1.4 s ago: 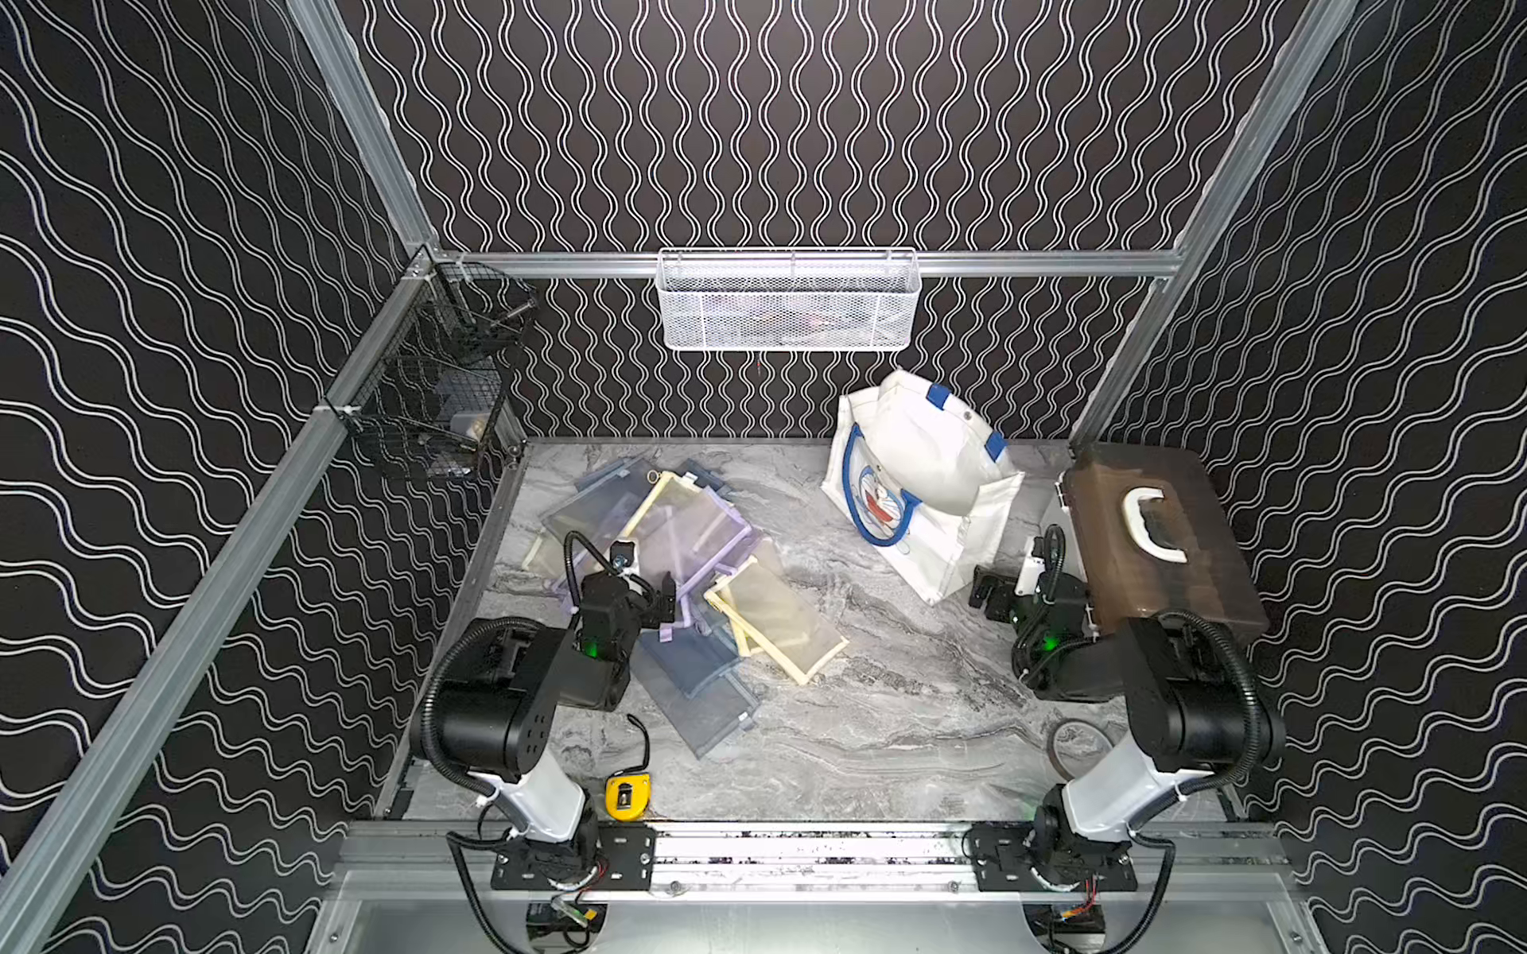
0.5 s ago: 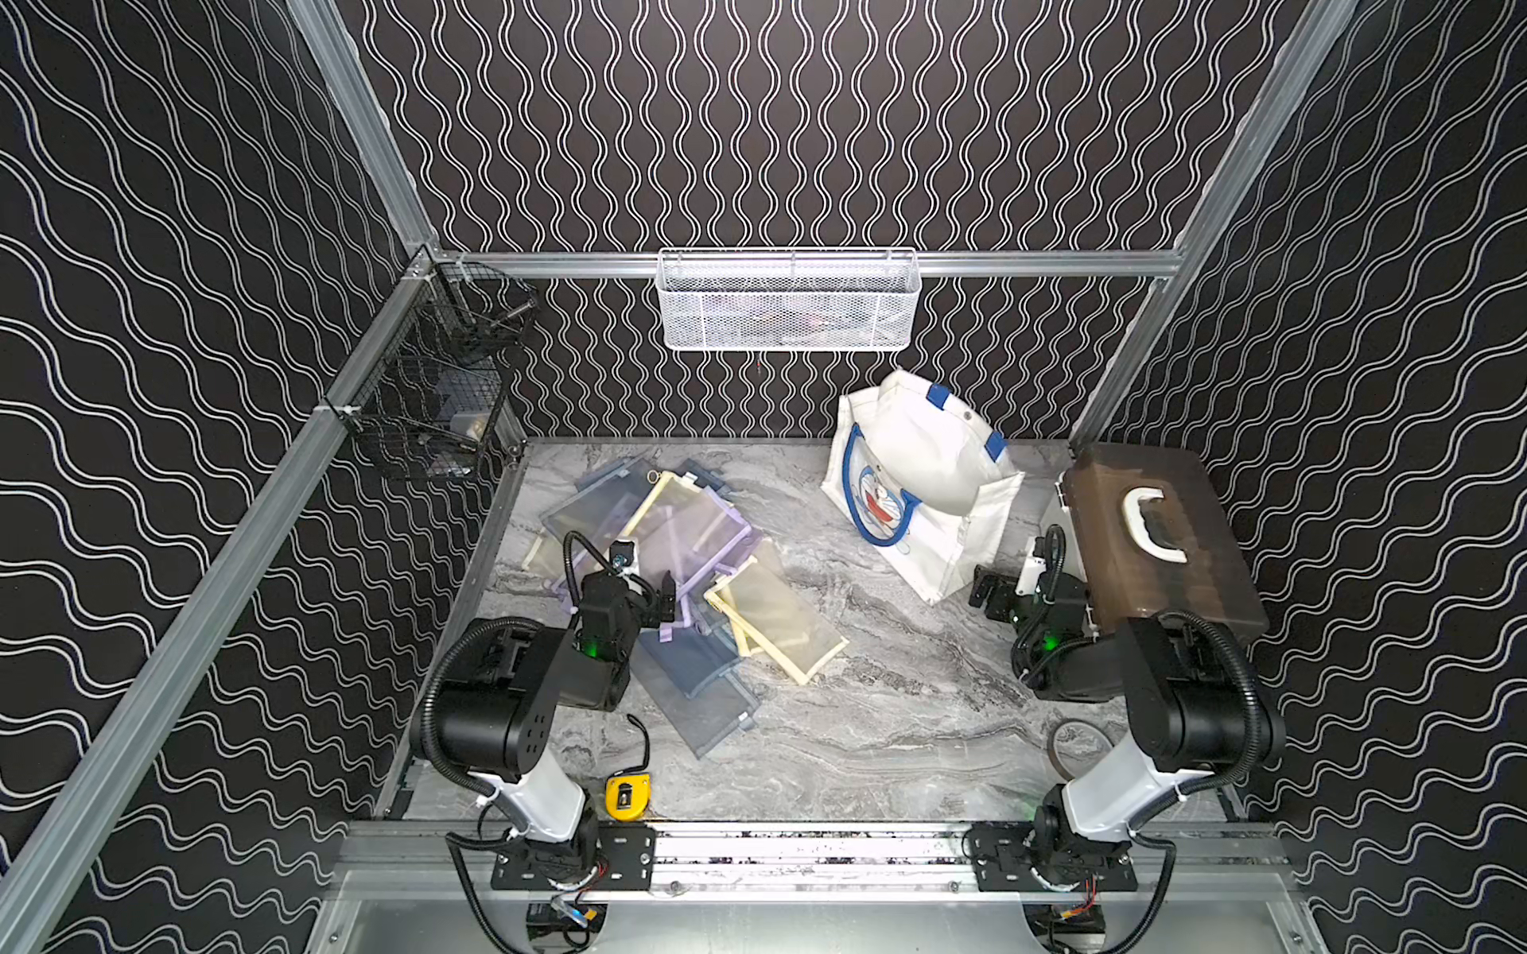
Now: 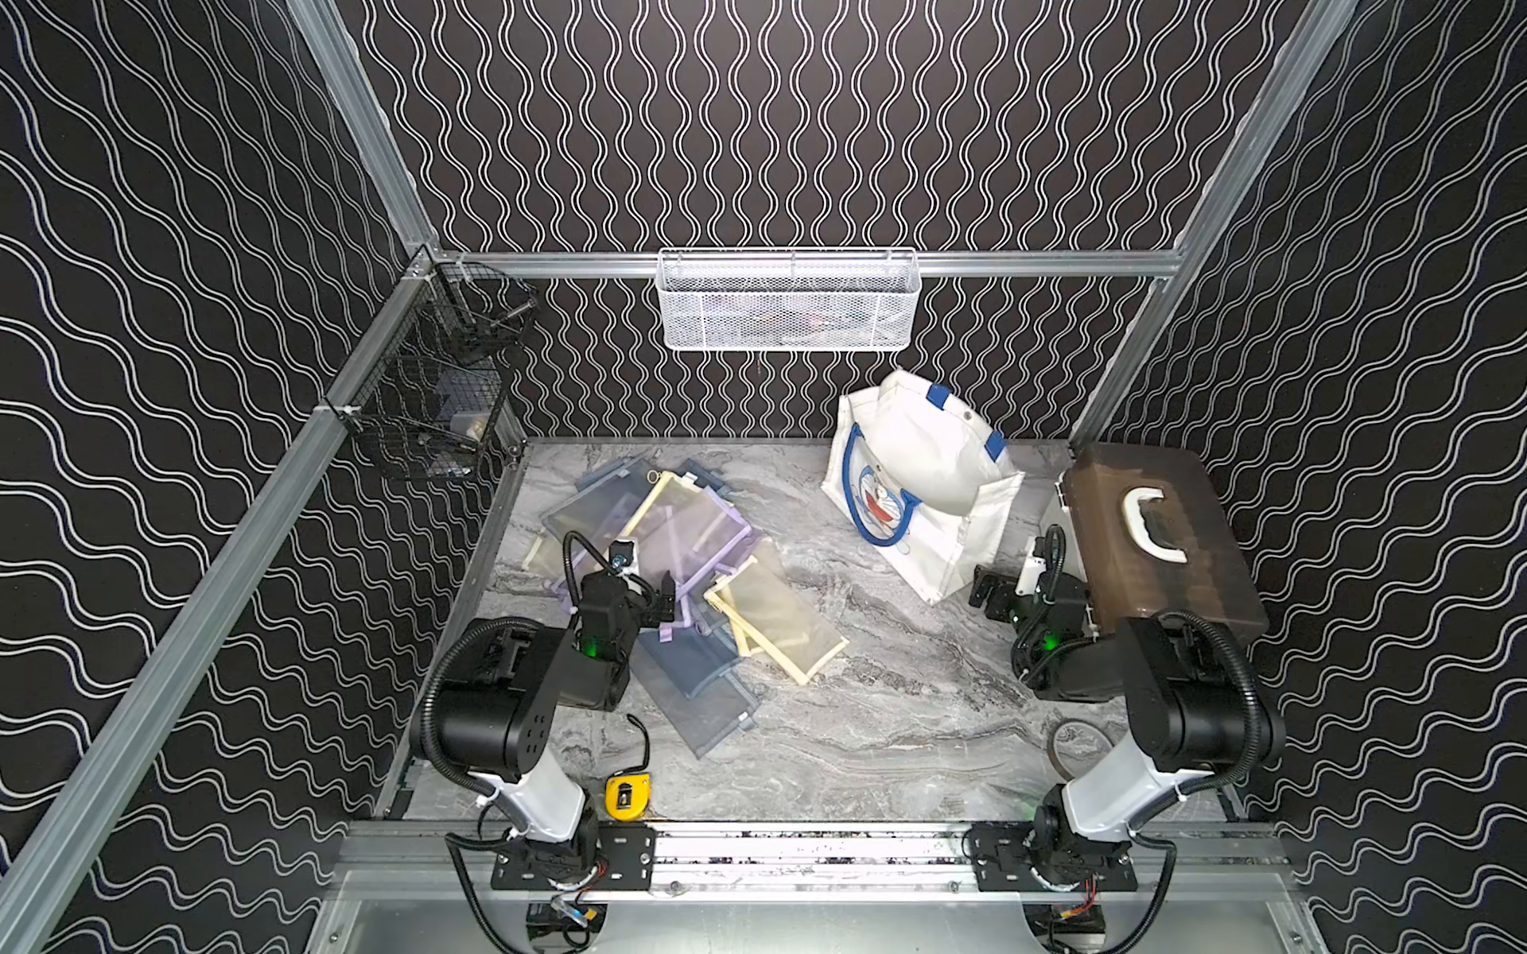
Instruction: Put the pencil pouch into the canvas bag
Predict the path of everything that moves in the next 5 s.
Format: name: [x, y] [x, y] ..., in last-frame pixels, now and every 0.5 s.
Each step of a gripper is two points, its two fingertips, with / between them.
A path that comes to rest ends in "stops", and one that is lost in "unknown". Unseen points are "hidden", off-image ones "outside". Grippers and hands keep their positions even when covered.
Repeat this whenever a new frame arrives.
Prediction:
cream mesh pouch: [783, 615] [783, 615] [783, 615] [783, 615] [783, 615] [781, 617] [778, 616] [794, 582] [809, 549] [834, 507] [899, 441]
robot's left gripper: [610, 570]/[667, 575] [613, 548]/[673, 553] [665, 564]/[723, 565] [749, 645]/[794, 625] [761, 635]/[791, 615] [744, 645]/[768, 622] [755, 637]/[758, 635] [764, 592]/[766, 591] [797, 535]/[798, 536] [801, 534]/[803, 534] [742, 558]/[787, 550]
robot's right gripper: [979, 570]/[1033, 581] [979, 551]/[1036, 560] [962, 556]/[1023, 573] [873, 626]/[924, 632] [822, 605]/[864, 616] [802, 609]/[836, 618] [797, 641]/[817, 644] [809, 585]/[842, 592] [846, 523]/[859, 544] [826, 519]/[826, 519] [903, 426]/[904, 426]

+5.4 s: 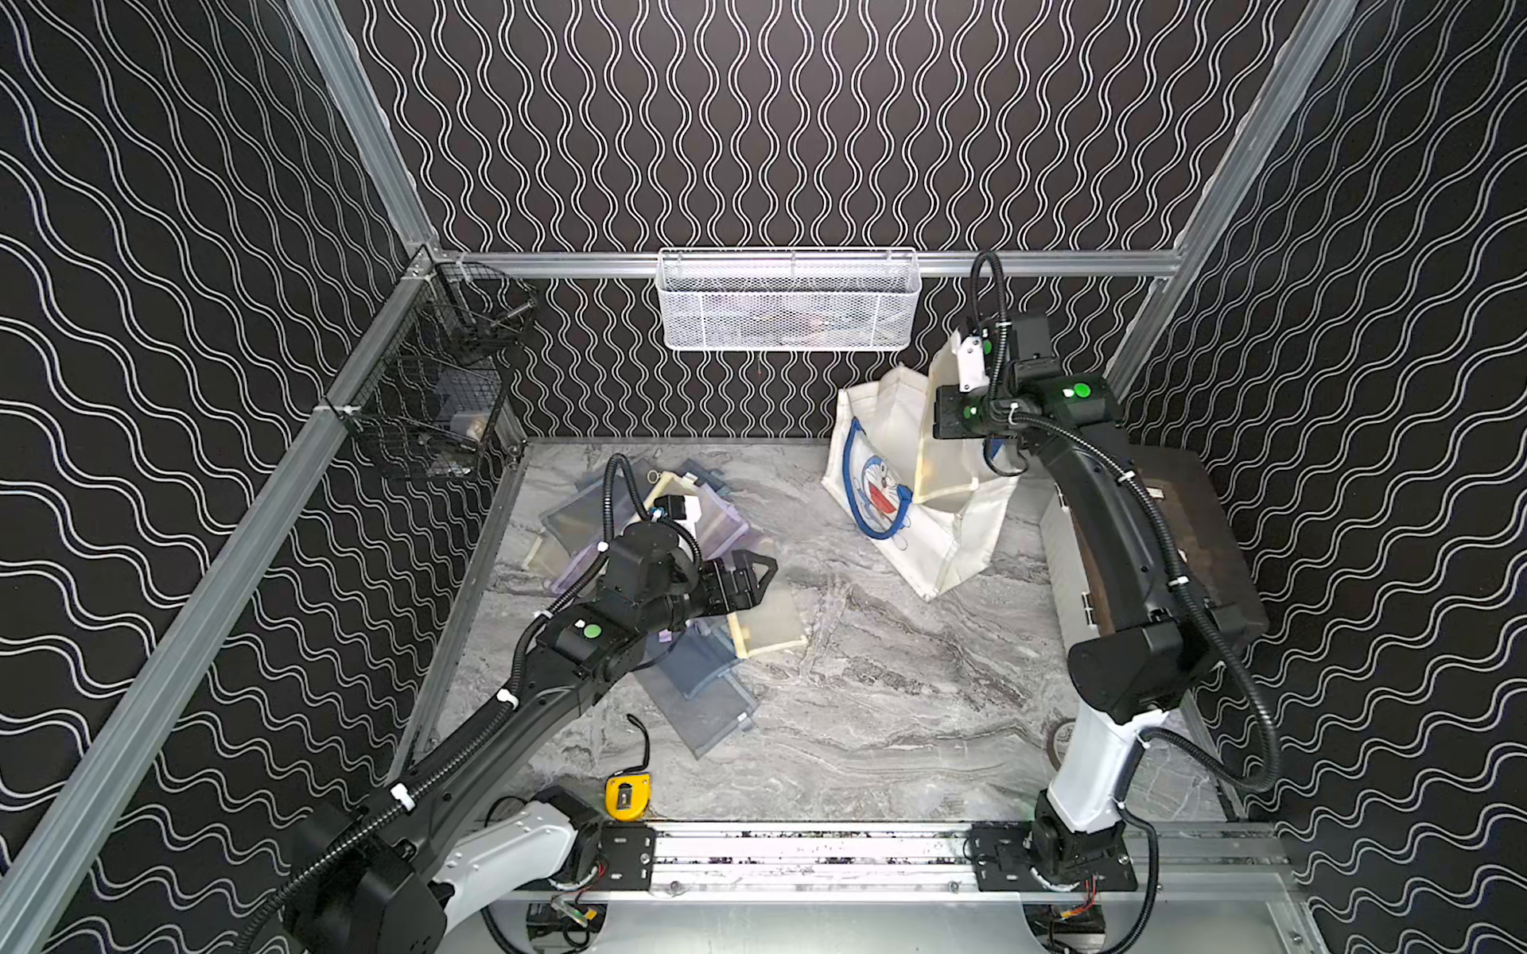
cream mesh pouch: [756, 599] [756, 599] [756, 599] [756, 599] [756, 599] [766, 594] [765, 597] [767, 583] [799, 542] [838, 513] [887, 445]
robot's left gripper: [726, 573]/[775, 564] [727, 582]/[775, 572] [719, 594]/[766, 582] [699, 620]/[744, 606] [710, 623]/[743, 610] [727, 633]/[747, 622] [750, 633]/[753, 632] [752, 612]/[754, 611] [783, 566]/[785, 567] [804, 568]/[805, 568] [767, 573]/[810, 570]
robot's right gripper: [944, 412]/[945, 412] [952, 392]/[954, 392] [934, 457]/[935, 456] [910, 438]/[951, 434] [796, 577]/[833, 575] [789, 612]/[819, 622] [786, 625]/[803, 632] [811, 573]/[837, 586] [829, 511]/[847, 542] [827, 503]/[828, 505] [885, 415]/[886, 415]

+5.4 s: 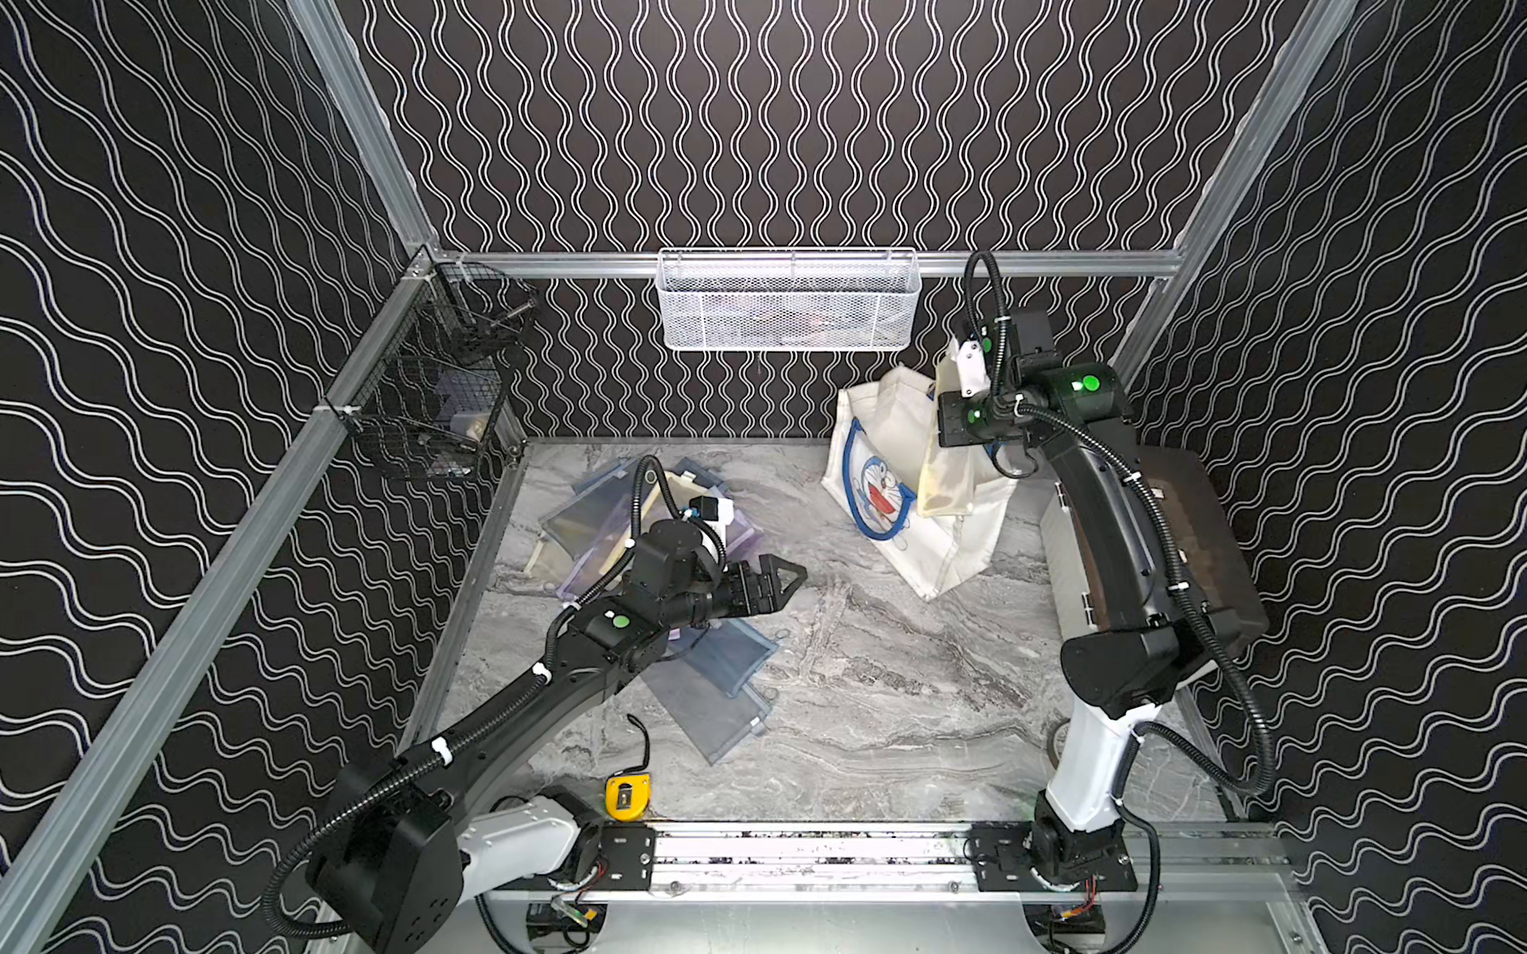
cream mesh pouch: [952, 432] [966, 398] hidden hidden hidden hidden hidden hidden hidden hidden hidden
blue mesh pouch: [711, 637] [711, 637] [711, 637] [711, 637] [711, 637] [711, 637] [707, 637] [711, 629] [743, 575] [786, 537] [849, 498]
robot's left gripper: [761, 578]/[805, 573] [758, 582]/[803, 578] [744, 578]/[788, 571] [718, 599]/[769, 590] [679, 643]/[727, 632] [671, 685]/[708, 667] [698, 677]/[720, 659] [713, 639]/[714, 638] [752, 582]/[753, 582] [807, 559]/[808, 559] [810, 560]/[811, 560]
robot's right gripper: [948, 423]/[950, 423] [965, 388]/[966, 388] [939, 446]/[941, 446] [911, 471]/[939, 468] [846, 476]/[887, 466] [761, 610]/[794, 606] [741, 644]/[764, 645] [755, 638]/[775, 640] [805, 519]/[828, 544] [797, 502]/[806, 535] [806, 487]/[806, 487]

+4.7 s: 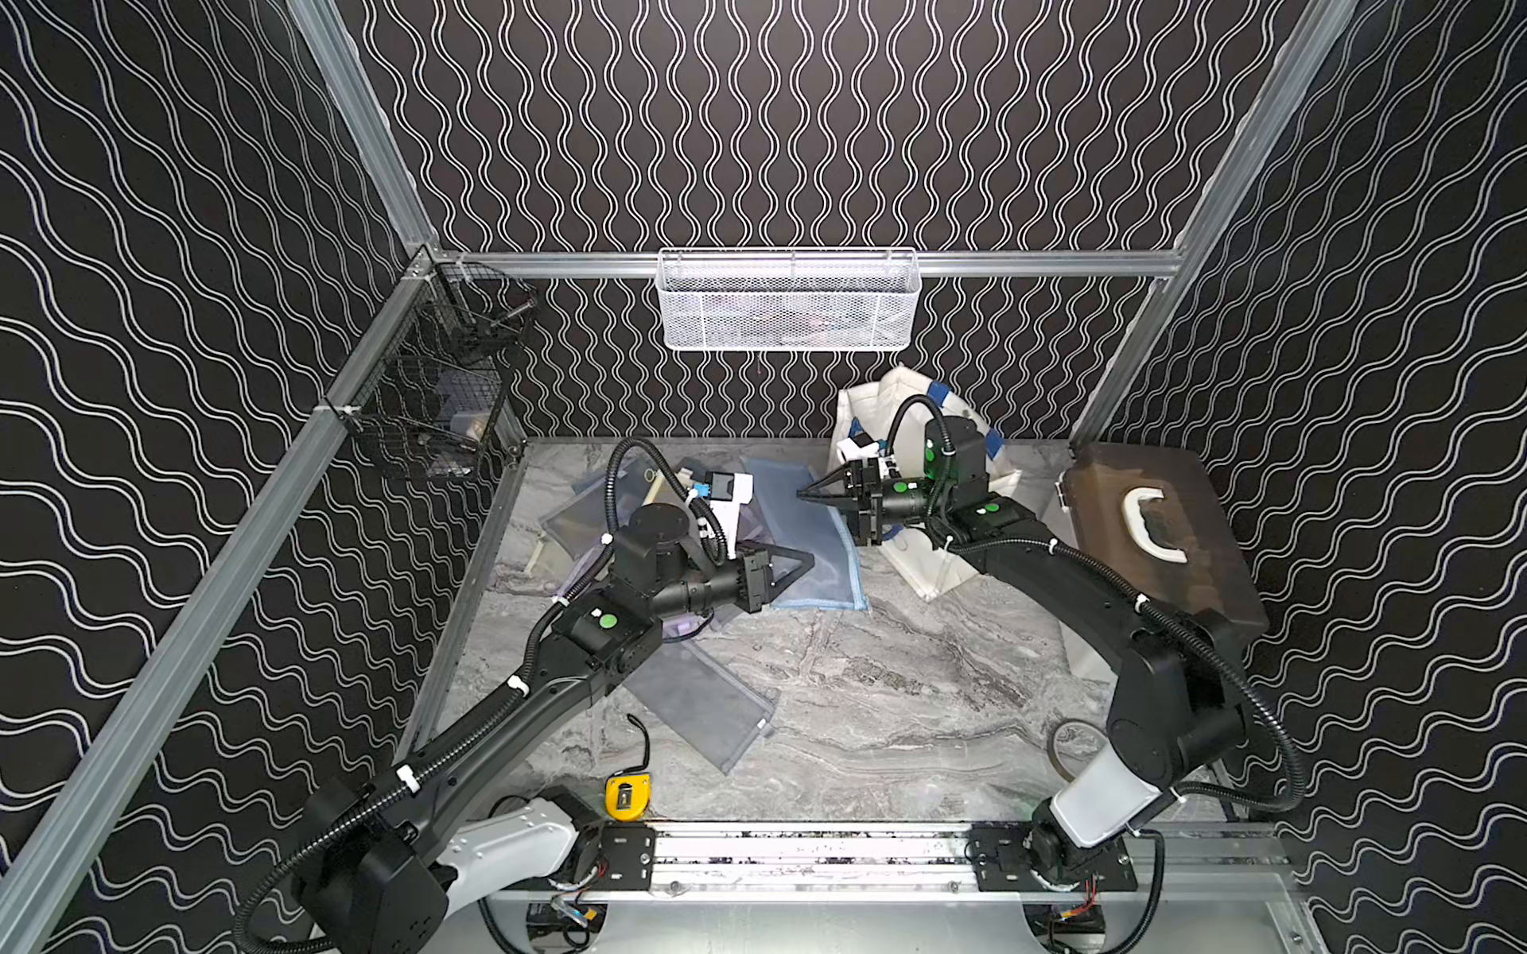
blue mesh pouch: [802, 534] [880, 475] [959, 415] hidden hidden hidden hidden hidden hidden hidden hidden
gray mesh pouch: [702, 701] [702, 701] [702, 701] [702, 701] [702, 701] [702, 701] [702, 701] [711, 694] [724, 664] [746, 613] [786, 547]
purple mesh pouch: [699, 546] [699, 546] [699, 546] [699, 546] [699, 546] [699, 546] [699, 546] [699, 546] [707, 538] [719, 527] [728, 521]
purple mesh pouch: [659, 570] [659, 570] [659, 570] [659, 570] [659, 570] [659, 570] [659, 570] [659, 570] [667, 562] [680, 555] [692, 560]
robot's left gripper: [812, 560]/[813, 560] [788, 558]/[819, 563] [763, 576]/[810, 579] [757, 584]/[805, 586] [704, 635]/[761, 633] [673, 695]/[731, 685] [650, 716]/[693, 689] [664, 719]/[696, 689] [695, 687]/[698, 685] [723, 621]/[724, 621] [763, 543]/[764, 543]
robot's right gripper: [798, 495]/[801, 520] [828, 455]/[829, 456] [949, 395]/[951, 395] [959, 415]/[961, 415] [917, 436]/[936, 435] [850, 457]/[891, 448] [754, 628]/[785, 629] [724, 657]/[750, 662] [729, 665]/[744, 669] [770, 577]/[793, 587] [819, 523]/[838, 543]

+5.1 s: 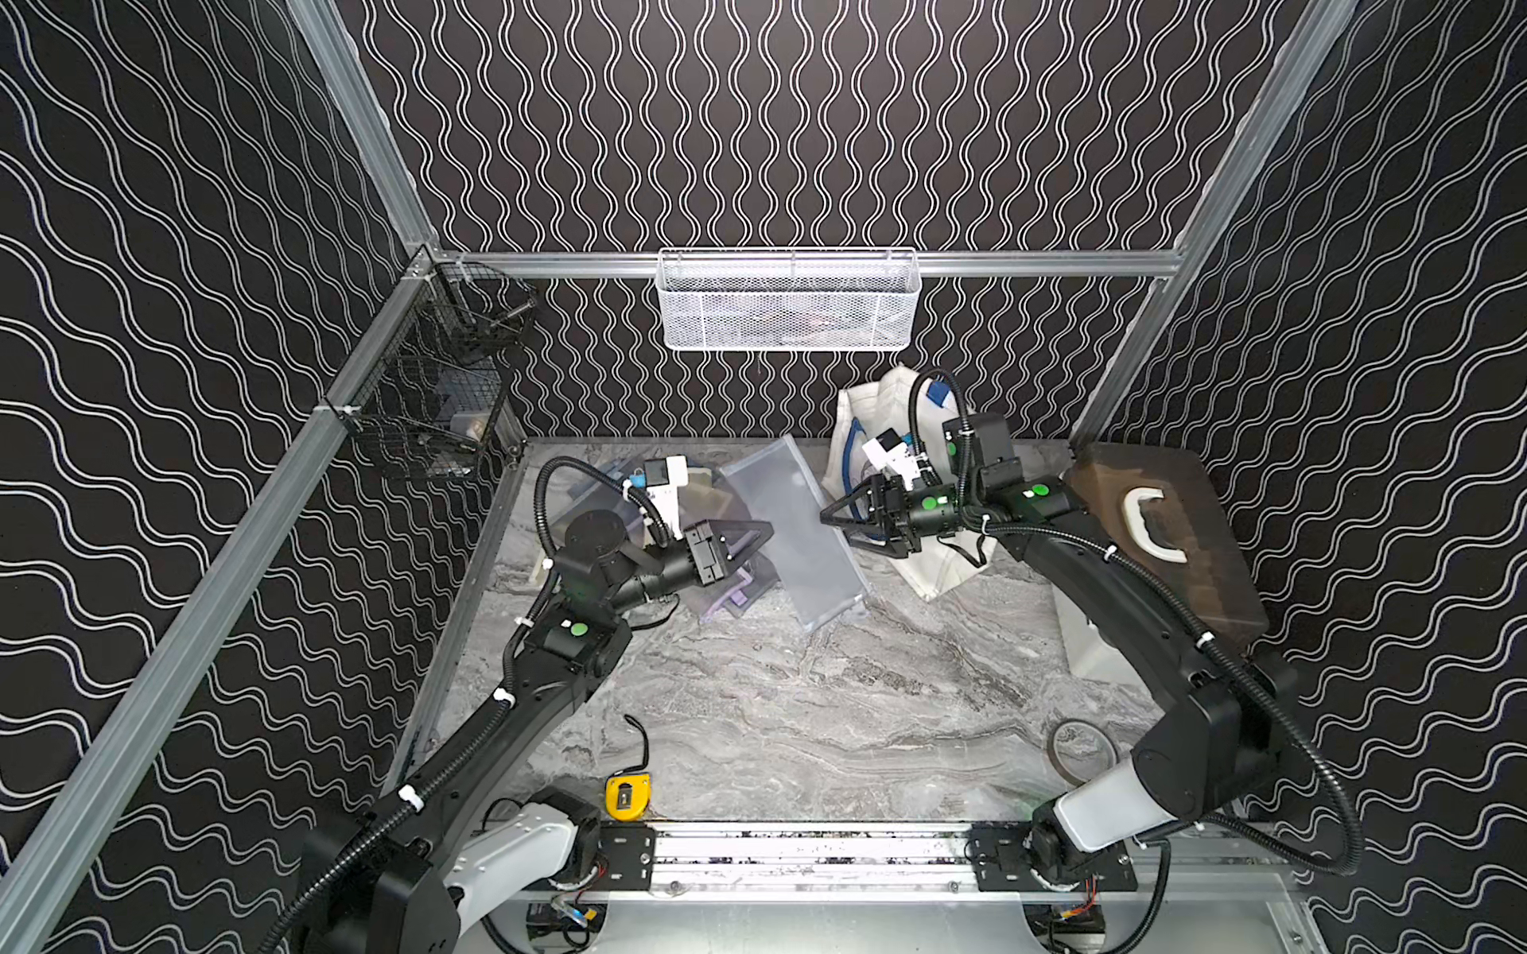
gray mesh pouch: [794, 534] [816, 522] [823, 503] [910, 445] [955, 431] [947, 439] hidden hidden hidden hidden hidden
purple mesh pouch: [730, 520] [730, 520] [730, 520] [730, 520] [730, 520] [730, 520] [730, 520] [730, 520] [782, 562] [852, 634] [852, 634]
yellow mesh pouch: [682, 525] [682, 525] [682, 525] [682, 525] [682, 525] [682, 525] [682, 525] [682, 527] [720, 579] [756, 660] [756, 661]
purple mesh pouch: [694, 560] [694, 560] [694, 560] [694, 560] [694, 560] [694, 560] [694, 560] [694, 560] [732, 616] [761, 703] [761, 704]
purple mesh pouch: [632, 558] [632, 558] [632, 558] [632, 558] [632, 558] [632, 558] [632, 558] [632, 563] [656, 611] [677, 691] [678, 692]
blue-gray mesh pouch: [606, 508] [606, 508] [606, 508] [606, 508] [606, 508] [606, 508] [606, 508] [611, 508] [653, 540] [685, 599] [685, 599]
robot's left gripper: [771, 529]/[771, 529] [792, 513]/[792, 513] [792, 509]/[793, 509] [745, 541]/[778, 529] [736, 553]/[772, 540] [734, 555]/[772, 543] [698, 537]/[744, 526] [646, 506]/[688, 495] [688, 556]/[729, 551] [721, 628]/[768, 623] [766, 631]/[810, 622]
robot's right gripper: [822, 518]/[840, 538] [820, 489]/[822, 504] [824, 481]/[824, 481] [899, 402]/[900, 402] [955, 409]/[957, 409] [937, 415]/[939, 415] [910, 414]/[956, 413] [854, 458]/[911, 452] [846, 473]/[899, 470] [834, 570]/[881, 568] [864, 605]/[905, 625]

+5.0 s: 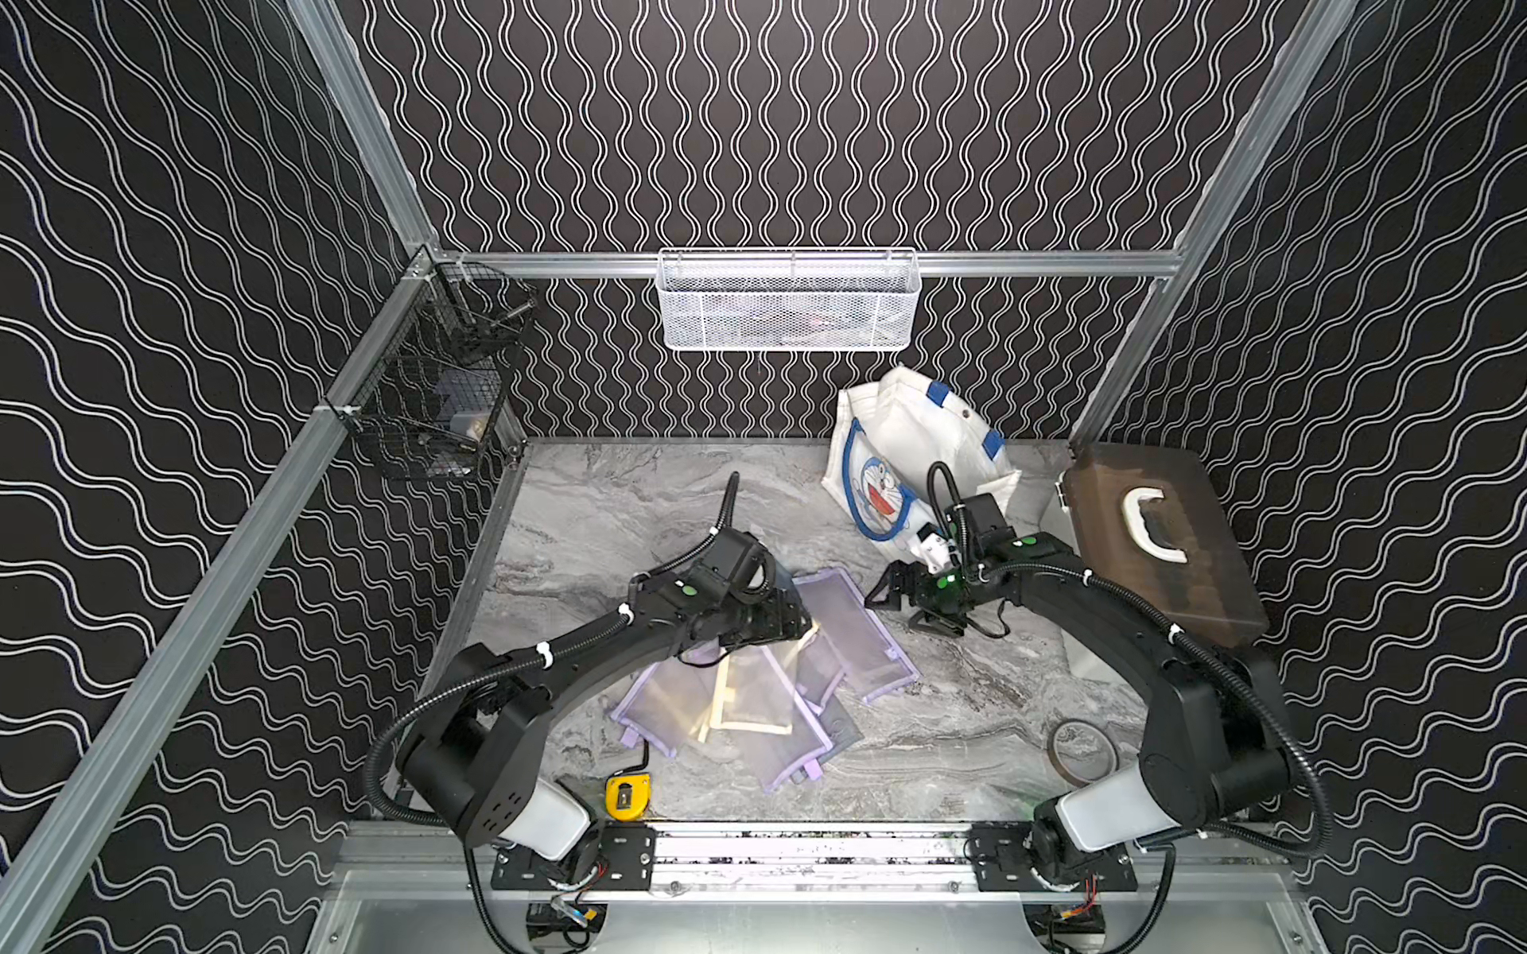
purple mesh pouch: [852, 634] [856, 634] [848, 632] [839, 599] [860, 564] [871, 551] [880, 515] [909, 432] [953, 411] [957, 434] hidden
robot's left gripper: [766, 631]/[810, 622] [804, 638]/[840, 625] [838, 633]/[845, 630] [839, 595]/[840, 595] [861, 562]/[862, 563] [863, 552]/[864, 553] [839, 543]/[853, 544] [792, 541]/[830, 538] [771, 534]/[814, 531] [764, 534]/[807, 530] [728, 581]/[776, 573]
robot's right gripper: [864, 605]/[905, 625] [865, 624]/[900, 646] [856, 638]/[885, 658] [868, 562]/[899, 580] [857, 529]/[872, 550] [861, 526]/[861, 526] [874, 496]/[874, 496] [903, 415]/[903, 415] [971, 368]/[973, 368] [948, 426]/[949, 425] [912, 420]/[943, 416]

